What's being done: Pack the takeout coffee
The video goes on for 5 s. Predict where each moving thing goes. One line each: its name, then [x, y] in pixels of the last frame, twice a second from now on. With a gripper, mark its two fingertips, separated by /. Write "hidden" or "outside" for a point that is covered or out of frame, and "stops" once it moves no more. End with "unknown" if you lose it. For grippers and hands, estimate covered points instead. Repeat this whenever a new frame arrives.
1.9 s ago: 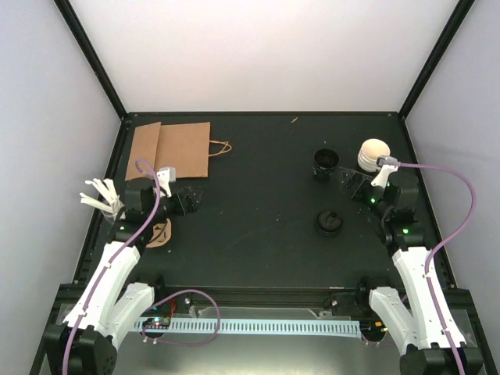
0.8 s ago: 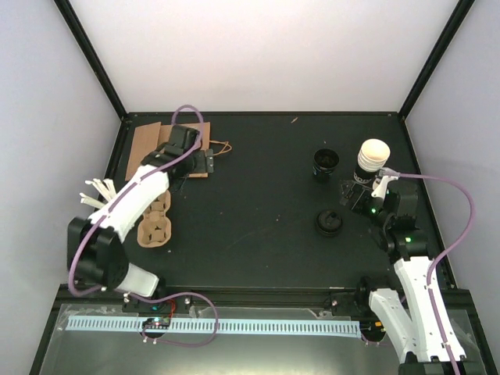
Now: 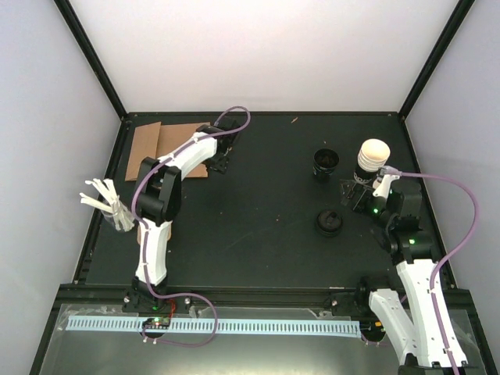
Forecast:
brown paper bag: [170, 150] [170, 150] [168, 150] [165, 149] [164, 149] [164, 149] [164, 149] [166, 149] [184, 147] [199, 159] [216, 169]
left gripper: [210, 167]/[211, 156] [208, 167]/[209, 158] [205, 167]/[206, 158] [202, 164]/[203, 157] [202, 162]/[203, 156] [206, 157]/[206, 154] [207, 156]/[207, 154] [208, 152]/[208, 151] [211, 145]/[212, 144] [222, 155]/[223, 153] [240, 163]/[240, 161]
right gripper: [341, 199]/[341, 180] [341, 199]/[339, 180] [341, 199]/[339, 180] [341, 199]/[339, 180] [340, 199]/[338, 180] [339, 196]/[338, 177] [340, 195]/[338, 176] [340, 195]/[338, 176] [328, 197]/[321, 182] [296, 194]/[290, 181] [291, 187]/[285, 175]

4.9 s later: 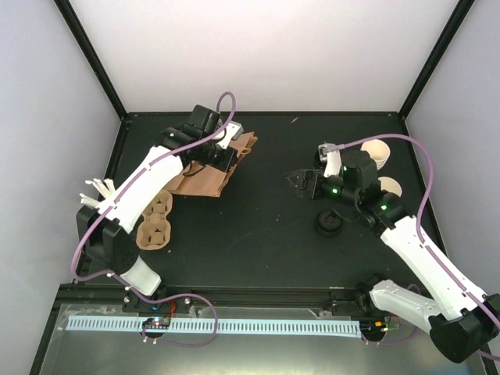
brown paper bag: [213, 167] [229, 178] [238, 188] [247, 201] [250, 206] [251, 206] stops
left gripper: [237, 161]/[237, 159] [251, 169]/[251, 167] [259, 181]/[259, 179] [265, 197]/[265, 195] [269, 203]/[269, 201] [273, 204]/[273, 201] [276, 204]/[276, 202] stops
right gripper: [291, 186]/[285, 173] [290, 192]/[284, 181] [290, 199]/[285, 190] [288, 205]/[283, 197] [285, 203]/[282, 196] [283, 198]/[281, 192] [281, 192]/[280, 188] [293, 200]/[291, 194] [300, 205]/[299, 200] [297, 199]/[295, 194] [288, 196]/[287, 192]

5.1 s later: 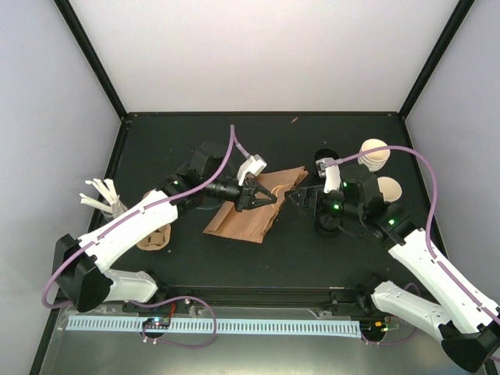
brown paper bag: [255, 205] [255, 205] [254, 206] [253, 206] [252, 206] [252, 212] [253, 219] [252, 223] stops
left gripper: [277, 201]/[277, 198] [277, 201]/[277, 198] [277, 201]/[277, 199] [277, 201]/[277, 199] [277, 201]/[277, 198] [278, 212]/[277, 208] [278, 222]/[276, 217] [278, 236]/[274, 228] [284, 249]/[284, 241] [290, 262]/[294, 255] [293, 265]/[298, 258]
right gripper: [286, 195]/[285, 192] [283, 188]/[283, 185] [283, 182]/[283, 179] [283, 188]/[284, 184] [295, 201]/[295, 194] [296, 209]/[296, 203] [296, 218]/[296, 211] [298, 227]/[299, 221] [306, 226]/[308, 219] [315, 225]/[316, 217] [326, 223]/[329, 213]

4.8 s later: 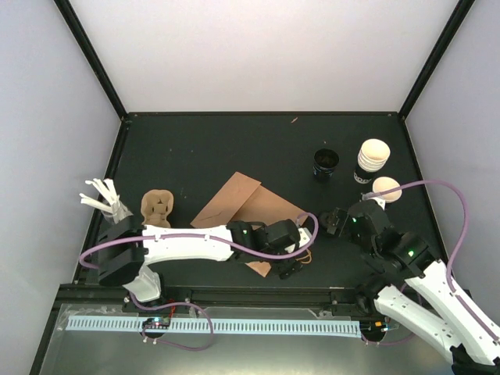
brown paper bag: [250, 223] [250, 223] [253, 224] [260, 225] [255, 216] [252, 208] [254, 207] [256, 206] [249, 210] [252, 211] [256, 211]
left gripper: [294, 268]/[300, 261] [290, 258]/[295, 251] [290, 247]/[292, 242] [293, 232]/[294, 229] [278, 207]/[278, 204] [266, 186]/[264, 184] [264, 177]/[263, 175] [261, 167]/[259, 165] [264, 169]/[262, 167] [269, 175]/[268, 173] [272, 182]/[271, 180]
right gripper: [319, 223]/[321, 215] [341, 225]/[346, 210] [346, 226]/[351, 207] [315, 221]/[318, 208] [297, 208]/[298, 199] [277, 194]/[276, 190] [273, 202]/[272, 197] [269, 208]/[269, 203] [258, 220]/[257, 215] [253, 226]/[252, 220] [253, 223]/[253, 216]

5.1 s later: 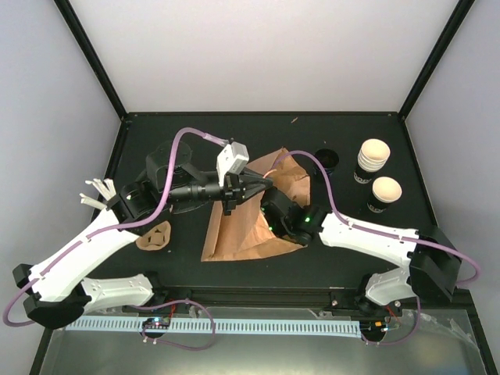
brown paper bag: [257, 211] [258, 204] [271, 204] [283, 201] [286, 198] [284, 203] [277, 202] [270, 201] [266, 204] [264, 208] [264, 209]
left gripper: [273, 184]/[272, 182] [268, 186]/[268, 183] [266, 184]/[265, 182] [261, 175]/[260, 172] [258, 172]/[257, 169] [252, 164]/[251, 162] [247, 168]/[246, 165] [242, 172]/[240, 169] [238, 182]/[238, 174] [232, 187]/[233, 176] [219, 187]/[220, 177]
right gripper: [253, 222]/[253, 215] [251, 217]/[251, 209] [253, 215]/[253, 207] [255, 213]/[255, 204] [255, 215]/[255, 206] [255, 217]/[255, 207] [255, 218]/[254, 209] [255, 220]/[254, 211] [259, 223]/[257, 213] [264, 218]/[260, 209] [262, 206]/[258, 196]

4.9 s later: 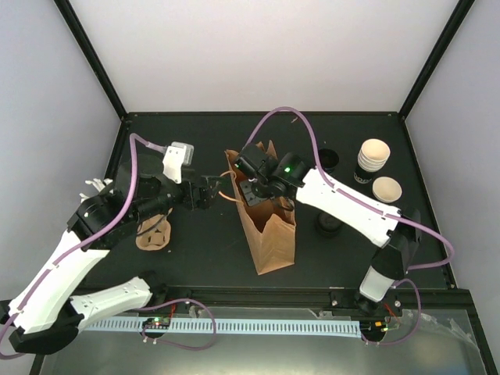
brown paper bag: [265, 209] [264, 211] [266, 210] [268, 210] [269, 209] [269, 209] [269, 209] [269, 209] [264, 209] [255, 199] [249, 187]
left gripper: [220, 187]/[221, 177] [214, 189]/[215, 182] [217, 204]/[218, 197] [221, 218]/[221, 213] [227, 222]/[227, 217] [239, 225]/[238, 221] [253, 205]/[252, 200] [255, 201]/[251, 194] [245, 201]/[240, 193] [236, 191]/[233, 184] [235, 178]/[233, 172]
right gripper: [262, 210]/[258, 201] [265, 192]/[261, 180] [275, 187]/[271, 174] [286, 183]/[282, 168] [292, 192]/[288, 177] [289, 199]/[285, 186] [281, 192]/[278, 181] [281, 191]/[279, 180] [276, 191]/[273, 180] [276, 184]/[271, 171] [285, 172]/[280, 157]

